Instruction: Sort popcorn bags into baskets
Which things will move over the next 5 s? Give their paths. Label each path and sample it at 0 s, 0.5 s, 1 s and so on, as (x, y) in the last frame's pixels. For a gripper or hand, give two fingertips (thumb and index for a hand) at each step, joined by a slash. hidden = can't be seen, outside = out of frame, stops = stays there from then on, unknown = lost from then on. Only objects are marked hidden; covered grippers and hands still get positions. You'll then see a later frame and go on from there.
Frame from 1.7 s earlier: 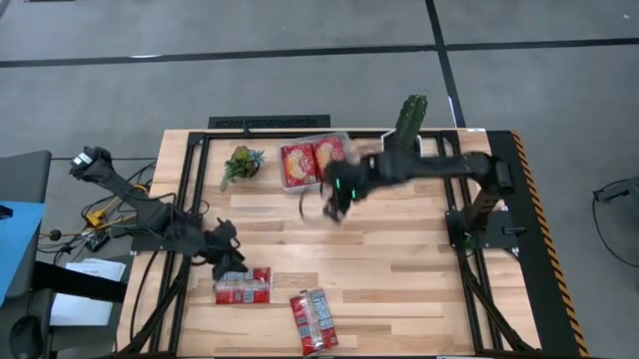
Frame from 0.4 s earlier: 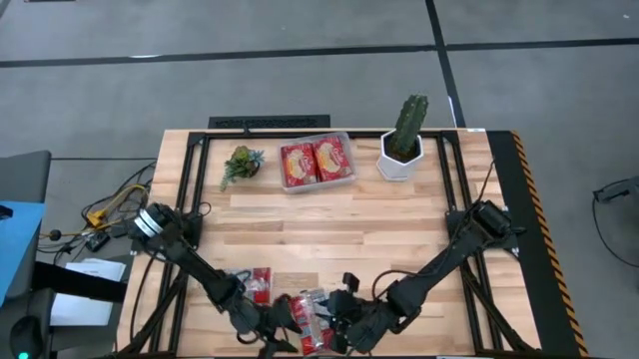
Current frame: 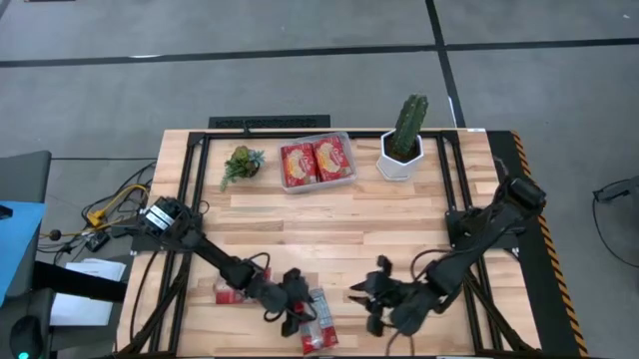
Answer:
red popcorn bag: (315, 321) (324, 282) (328, 268) (327, 267) (327, 267) (327, 267) (327, 267) (326, 267) (326, 267) (323, 267) (319, 266)
red popcorn bag: (243, 286) (243, 286) (243, 286) (243, 286) (243, 286) (243, 286) (247, 284) (261, 281) (264, 277) (253, 278) (250, 279)
robot's left gripper: (316, 303)/(316, 319) (320, 264)/(324, 279) (330, 248)/(334, 260) (306, 263)/(310, 273) (298, 263)/(302, 270) (297, 263)/(302, 270) (308, 275)/(314, 279) (319, 272)/(325, 278) (331, 273)/(338, 279) (309, 265)/(318, 271) (295, 260)/(305, 264)
robot's right gripper: (347, 298)/(349, 288) (361, 283)/(363, 274) (360, 274)/(370, 265) (351, 258)/(362, 248) (334, 269)/(338, 259) (344, 260)/(351, 254) (344, 255)/(355, 247) (339, 259)/(350, 252) stops

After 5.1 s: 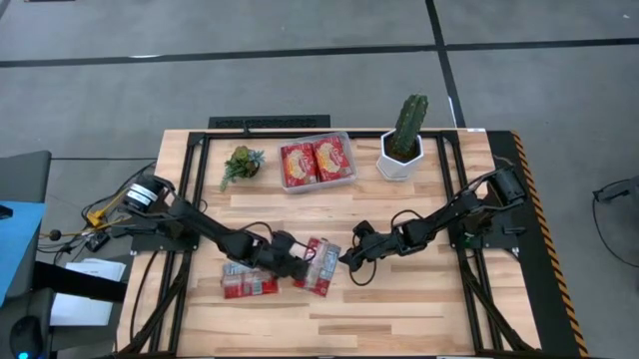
red popcorn bag: (318, 266) (330, 269) (332, 266) (332, 265) (335, 263) (336, 263) (342, 258) (340, 228) (336, 198) (335, 178) (333, 158)
red popcorn bag: (250, 279) (260, 279) (264, 274) (265, 273) (267, 271) (268, 271) (271, 269) stops
robot's left gripper: (298, 263)/(307, 267) (319, 272)/(326, 274) (322, 263)/(329, 265) (324, 262)/(331, 265) (326, 260)/(334, 262) (327, 261)/(334, 264) (335, 259)/(341, 261) (339, 232)/(345, 233) (322, 182)/(329, 182) (313, 164)/(320, 164) (313, 167)/(319, 167)
robot's right gripper: (338, 261)/(349, 254) (338, 259)/(349, 254) (342, 263)/(354, 258) (336, 255)/(349, 251) (335, 248)/(347, 244) (335, 249)/(340, 247) (340, 243)/(340, 242) (343, 212)/(343, 212) (339, 165)/(340, 165) (334, 146)/(334, 146) (339, 141)/(340, 141)

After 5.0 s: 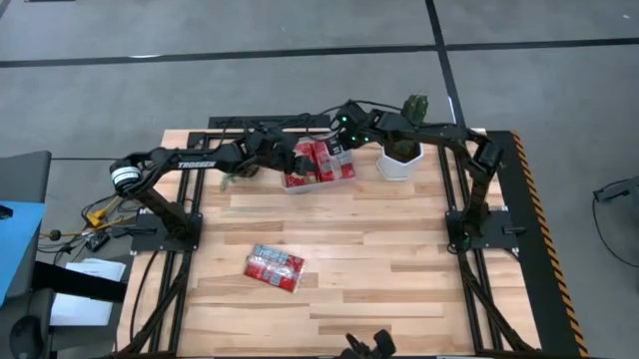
red popcorn bag: (274, 268) (274, 268) (274, 268) (274, 267) (274, 267) (276, 266) (276, 266) (281, 252) (287, 229) (291, 210) (292, 207)
robot's left gripper: (313, 167)/(319, 167) (294, 175)/(299, 178) (261, 241)/(267, 244) (257, 274)/(261, 277) (262, 283)/(265, 285) (269, 278)/(271, 280) (271, 275)/(273, 276) (273, 275)/(275, 276) (277, 257)/(279, 258) (280, 224)/(281, 225) (266, 223)/(268, 224)
robot's right gripper: (339, 141)/(340, 141) (335, 142)/(346, 137) (311, 210)/(318, 198) (286, 252)/(291, 239) (283, 257)/(287, 244) (285, 255)/(289, 242) (290, 260)/(291, 254) (292, 255)/(292, 255) (286, 229)/(286, 229) (289, 194)/(289, 194) (311, 209)/(316, 204)

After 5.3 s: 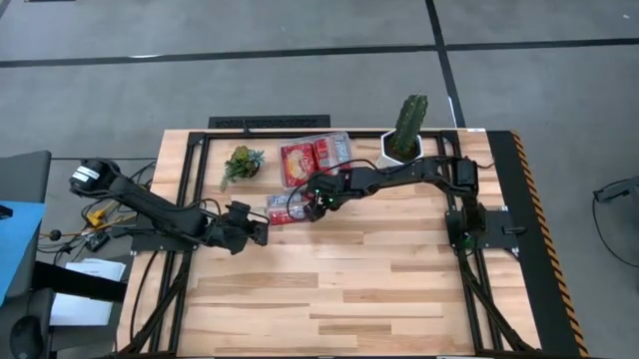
red popcorn bag: (292, 207) (296, 207) (299, 204) (299, 188) (299, 172) (301, 154) (304, 150) (304, 158) stops
hand on the right: outside outside outside outside outside outside outside (345, 357)/(349, 354) (334, 357)/(337, 346) (327, 356)/(330, 336) outside
robot's left gripper: (267, 224)/(269, 225) (273, 222)/(275, 222) (283, 230)/(285, 231) (286, 237)/(288, 238) (290, 256)/(291, 256) (289, 253)/(289, 254) (288, 255)/(289, 256) (293, 238)/(294, 238) (293, 236)/(294, 237) (293, 234)/(294, 234) (279, 187)/(278, 189)
robot's right gripper: (312, 212)/(324, 205) (309, 209)/(324, 204) (307, 212)/(321, 208) (310, 215)/(311, 214) (305, 202)/(305, 202) (313, 146)/(313, 146) (318, 140)/(318, 140) (316, 144)/(316, 144) (314, 150)/(313, 147) (307, 140)/(305, 126) (324, 113)/(326, 97)

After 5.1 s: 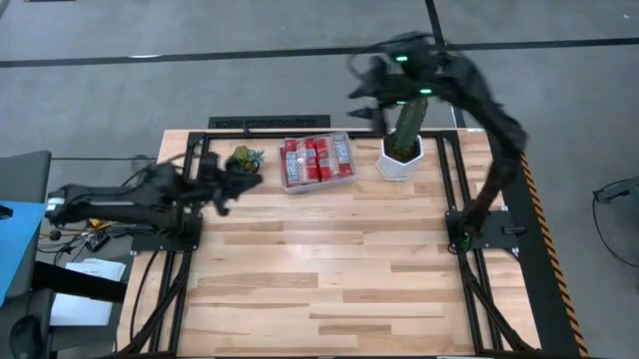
robot's left gripper: (264, 176)/(263, 179) (224, 170)/(223, 172) (240, 186)/(239, 188) (238, 188)/(237, 191) (246, 193)/(245, 195) (249, 199)/(248, 201) (249, 200)/(249, 202) stops
robot's right gripper: (343, 114)/(343, 97) (378, 160)/(375, 144) (395, 178)/(394, 164) (429, 174)/(429, 161) (425, 182)/(426, 169) (406, 193)/(406, 182) (400, 203)/(400, 192) stops

